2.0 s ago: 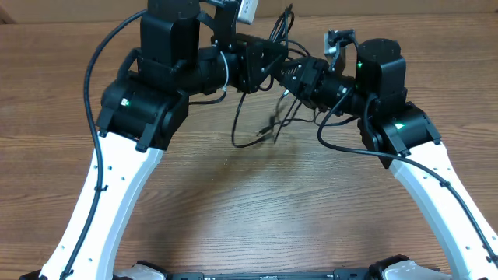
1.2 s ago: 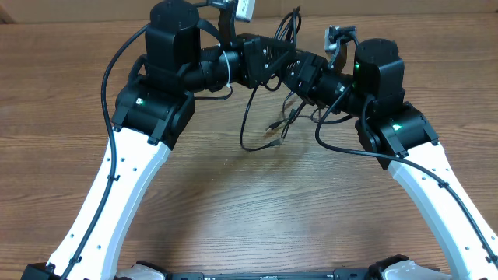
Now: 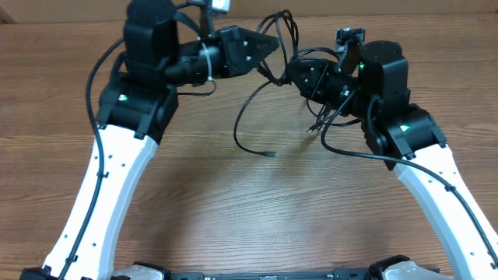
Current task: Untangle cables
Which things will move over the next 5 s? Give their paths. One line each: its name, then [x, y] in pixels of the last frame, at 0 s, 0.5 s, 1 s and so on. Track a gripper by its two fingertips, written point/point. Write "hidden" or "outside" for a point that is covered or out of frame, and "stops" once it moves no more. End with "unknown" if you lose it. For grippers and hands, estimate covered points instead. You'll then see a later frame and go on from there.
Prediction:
short black cable: [289, 66] [262, 73] [239, 82] [238, 89] [257, 94] [265, 95] [264, 98] [262, 96] [261, 92] [256, 87] [246, 85]
long black cable: [277, 86] [253, 92] [236, 102] [233, 109] [244, 112] [249, 112] [244, 115] [241, 115] [242, 112] [244, 110] [240, 109]
black cable with silver plug: [313, 95] [298, 105] [264, 110] [249, 112] [269, 122] [277, 129] [275, 132] [272, 134] [271, 135] [271, 134] [265, 133]
robot's left gripper: [274, 41]/[274, 41] [239, 51]/[239, 51] [225, 57]/[225, 57] [229, 68]/[230, 68] [261, 73]/[262, 73] [262, 72]/[262, 72] [262, 70]/[262, 71] [271, 66]/[271, 66] [270, 51]/[270, 51] [262, 40]/[262, 40] [234, 37]/[234, 37]
robot's right gripper: [292, 71]/[292, 71] [302, 71]/[302, 71] [324, 72]/[324, 72] [296, 81]/[314, 78] [256, 85]/[270, 90] [257, 87]/[258, 87] [250, 95]/[263, 102] [236, 100]/[249, 110] [233, 100]/[248, 112] [243, 90]/[255, 100] [243, 84]/[260, 101]

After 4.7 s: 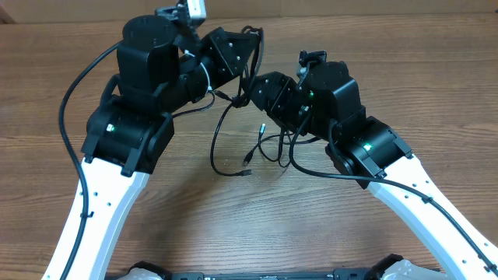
short black cable: [254, 86] [241, 84] [252, 76] [258, 74] [254, 74] [251, 75] [256, 78] [266, 78] [263, 80] [267, 82] [281, 85]
long black cable: [244, 110] [237, 107] [243, 97] [249, 95] [250, 85] [248, 80] [253, 80] [264, 77] [261, 81] [265, 85] [279, 89]
black cable with silver plug: [270, 134] [261, 132] [268, 123] [275, 114] [295, 103] [297, 95] [294, 92] [290, 87] [294, 87] [302, 88] [319, 89]
robot's left gripper: [252, 39]/[252, 39] [229, 36]/[230, 36] [256, 31]/[256, 31] [259, 32]/[259, 32] [205, 55]/[205, 54] [199, 80]/[199, 80] [216, 87]/[217, 86] [270, 91]/[272, 91] [252, 95]/[254, 94] [225, 99]/[227, 99] [184, 103]/[187, 103]
robot's right gripper: [245, 85]/[258, 97] [242, 84]/[260, 105] [236, 79]/[249, 106] [239, 84]/[239, 84] [270, 81]/[270, 81] [268, 59]/[268, 59] [260, 60]/[260, 60] [255, 59]/[255, 59] [266, 58]/[266, 58] [290, 52]/[290, 52] [326, 44]/[326, 44]

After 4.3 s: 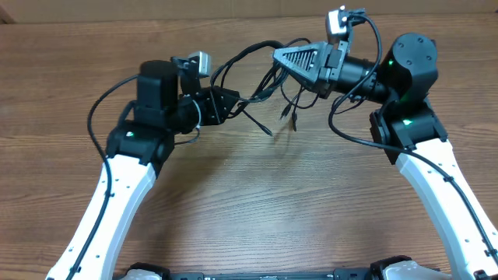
short black cable: [261, 81] [275, 84] [289, 87] [275, 107] [267, 107] [265, 105] [261, 110] [254, 117] [250, 119] stops
long black cable: [260, 84] [273, 88] [287, 91] [273, 112] [265, 112] [263, 110] [258, 118] [252, 128] [247, 133] [244, 132] [243, 133]
black cable with silver plug: [296, 87] [313, 89] [330, 90] [314, 102] [306, 100] [304, 103] [298, 116] [287, 126] [279, 129] [275, 131] [273, 132]
robot's left gripper: [233, 96]/[235, 96] [201, 102]/[203, 102] [187, 99]/[198, 100] [213, 97]/[227, 107] [216, 107]/[227, 111] [229, 116]/[241, 114] [232, 112]/[232, 112] [244, 109]/[244, 109] [246, 110]/[246, 110] [246, 107]/[247, 107] [248, 99]/[248, 99]
robot's right gripper: [278, 56]/[278, 56] [310, 49]/[310, 49] [322, 53]/[322, 53] [289, 87]/[289, 87] [287, 79]/[287, 79] [289, 73]/[289, 73] [272, 82]/[275, 82] [289, 83]/[312, 93] [289, 97]/[308, 106] [272, 115]/[288, 127] [260, 118]/[275, 127]

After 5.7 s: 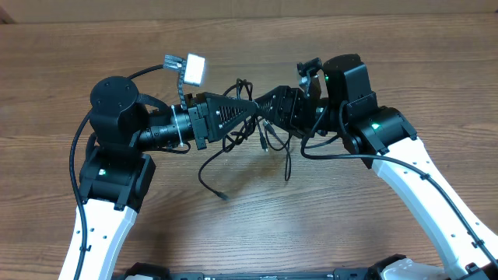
short black cable: [247, 118] [247, 120] [247, 120] [241, 111] [237, 106] [251, 128] [249, 127] [245, 130] [241, 129] [231, 117] [207, 106]
long black cable: [241, 138] [241, 139] [241, 137] [236, 127] [234, 125] [246, 149] [241, 145] [238, 147] [237, 147] [235, 140] [249, 130]
black cable with silver plug: [272, 134] [274, 136] [274, 138] [271, 136] [270, 137] [279, 148] stops
robot's left gripper: [254, 106]/[254, 106] [252, 108]/[252, 108] [254, 109]/[255, 109] [248, 101]/[248, 102] [222, 85]/[222, 85] [264, 102]/[264, 102] [261, 103]/[261, 103] [242, 94]/[242, 94] [240, 94]/[240, 94] [239, 73]/[239, 73] [180, 40]/[180, 40]
robot's right gripper: [252, 108]/[269, 118] [243, 113]/[257, 123] [235, 123]/[250, 131] [239, 130]/[256, 140] [245, 129]/[265, 139] [254, 120]/[283, 118] [255, 105]/[275, 98] [248, 106]/[256, 102] [239, 117]/[259, 106] [243, 116]/[251, 112] [267, 114]/[268, 114]

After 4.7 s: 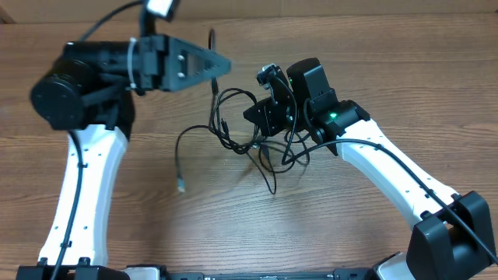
short black cable: [226, 110] [203, 97] [201, 72] [161, 80] [98, 105] [141, 89] [177, 98] [196, 115] [197, 120] [198, 126] [186, 117]
long black cable: [233, 136] [268, 121] [328, 96] [383, 93] [394, 89] [341, 96] [309, 109] [298, 118] [298, 121] [298, 124] [282, 139]
black cable with silver plug: [279, 149] [289, 143] [328, 127] [376, 123] [387, 112] [344, 121] [310, 135] [296, 143] [297, 145] [297, 147] [285, 156]
robot's left gripper: [228, 63]/[228, 63] [156, 33]/[156, 33] [123, 28]/[123, 28] [63, 28]/[63, 28] [52, 29]/[52, 29] [134, 26]/[134, 26] [163, 39]/[162, 38] [187, 84]/[185, 79] [190, 95]/[189, 95] [185, 93]/[185, 94] [179, 72]/[178, 72]
robot's right gripper: [248, 114]/[248, 114] [290, 102]/[290, 102] [368, 83]/[368, 83] [433, 90]/[433, 90] [435, 84]/[435, 84] [348, 79]/[348, 79] [306, 81]/[306, 81] [303, 86]/[303, 86] [303, 91]/[303, 91] [302, 92]/[302, 92] [287, 97]/[287, 97]

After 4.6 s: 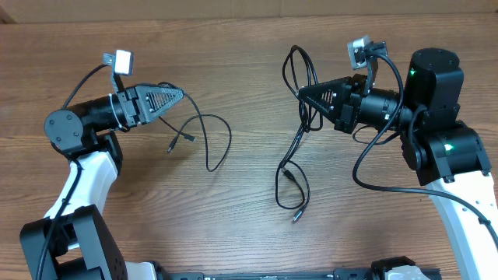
short black cable: [198, 127] [183, 114] [167, 102] [152, 89] [170, 133] [181, 162] stops
long black cable: [298, 124] [278, 143] [258, 161] [237, 179] stops
black cable with silver plug: [297, 148] [282, 158] [268, 169] [253, 179] stops
robot's left gripper: [184, 93]/[183, 93] [177, 66]/[176, 66] [161, 25]/[161, 28] outside [162, 71]/[172, 69] [175, 120]/[186, 120] [180, 144]/[191, 143] [191, 161]/[200, 160] [186, 161]/[194, 160] stops
robot's right gripper: [301, 93]/[301, 93] [286, 97]/[287, 96] [281, 99]/[281, 98] [262, 109]/[263, 108] [269, 109]/[270, 109] [290, 125]/[291, 124] [293, 141]/[300, 140] [265, 148]/[279, 149] [246, 148]/[263, 152] [237, 147]/[263, 154] [235, 149]/[256, 156]

